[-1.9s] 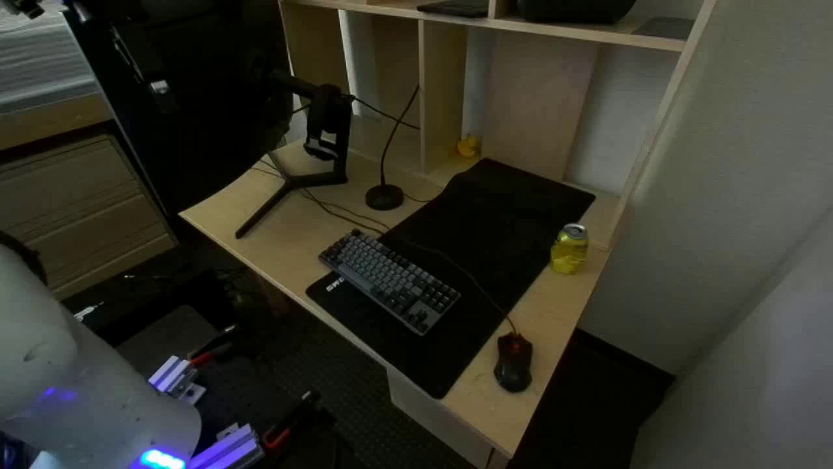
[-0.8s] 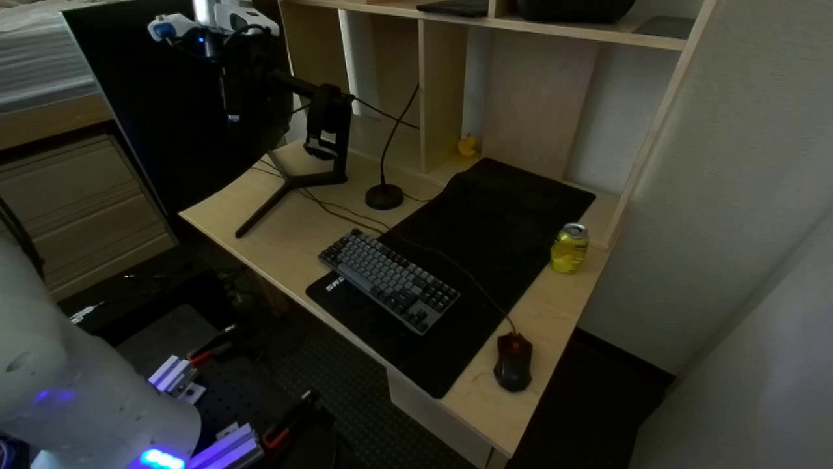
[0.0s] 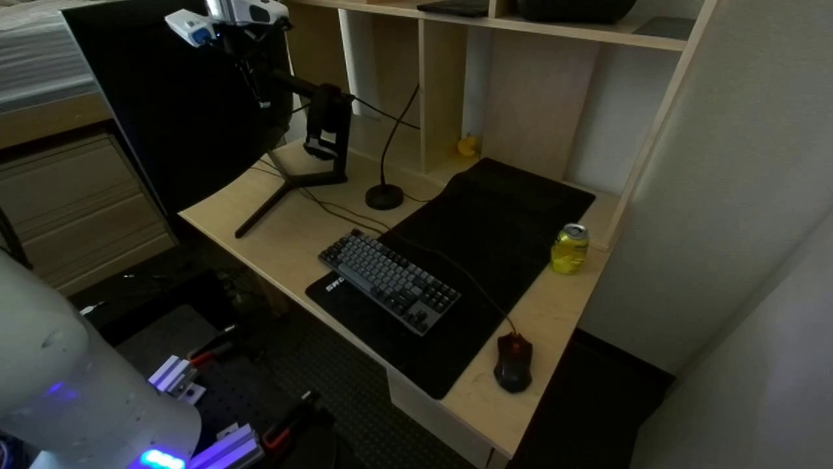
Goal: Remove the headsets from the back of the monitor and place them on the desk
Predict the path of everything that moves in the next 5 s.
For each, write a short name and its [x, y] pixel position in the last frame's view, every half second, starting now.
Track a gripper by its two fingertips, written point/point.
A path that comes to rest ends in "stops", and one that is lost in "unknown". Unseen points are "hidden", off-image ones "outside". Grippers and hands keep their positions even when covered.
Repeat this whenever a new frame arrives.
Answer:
black and silver headset: [325, 124] [325, 124] [325, 124] [325, 124] [325, 124] [330, 126] [346, 124] stops
gripper: [268, 118]/[251, 104] [267, 119]/[250, 106] [293, 107]/[274, 97] [310, 106]/[292, 98] [326, 123]/[311, 119] [341, 122]/[329, 118] [351, 113]/[347, 110] [325, 118]/[315, 100] [316, 121]/[305, 91] [324, 119]/[325, 90] [317, 124]/[324, 97]

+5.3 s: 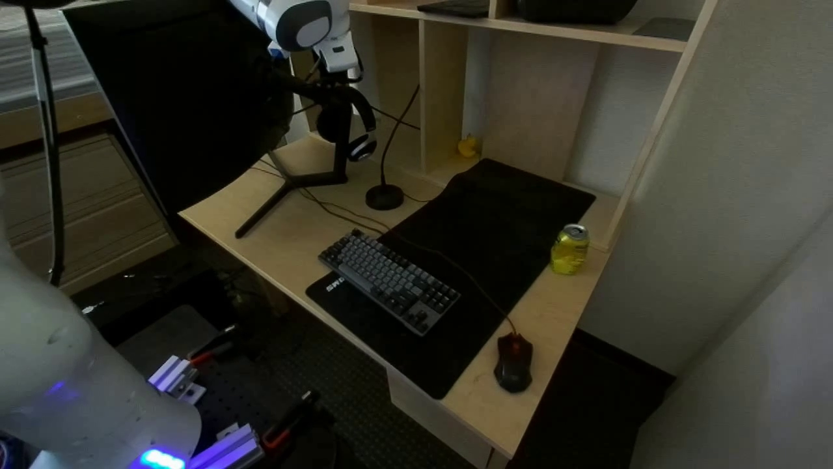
black and silver headset: [346, 124] [346, 124] [346, 124] [347, 123] [348, 122] [344, 124] [346, 112] [347, 91] [342, 73] [351, 32] [369, 9]
gripper: [327, 109]/[341, 84] [339, 113]/[356, 90] [354, 106]/[376, 88] [354, 108]/[377, 93] [358, 112]/[375, 101] [361, 108]/[369, 103] [366, 95]/[372, 89] [356, 63]/[361, 57] [343, 41]/[346, 33] outside outside

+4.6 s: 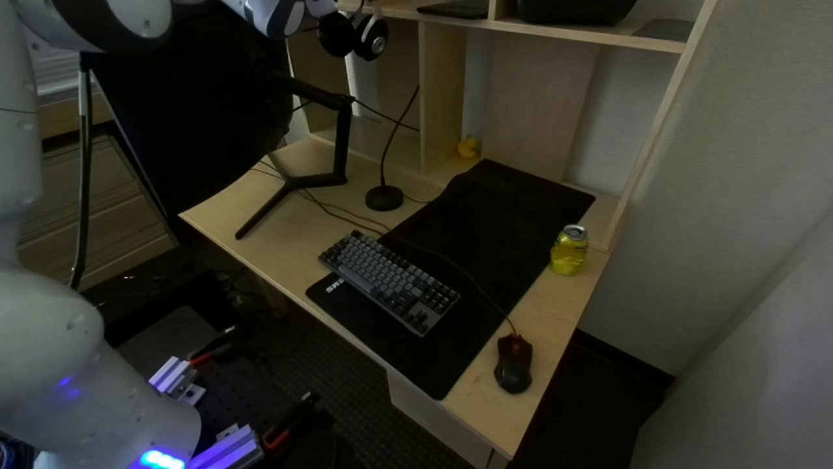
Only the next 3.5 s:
black and silver headset: [353, 23] [373, 5] [422, 81] [434, 124] [487, 171] [479, 191] [480, 205] [493, 213]
gripper: outside outside [451, 32]/[459, 23] [463, 89]/[472, 83] [520, 146]/[530, 143] [514, 174]/[523, 172] [510, 196]/[518, 195] [510, 190]/[535, 187]

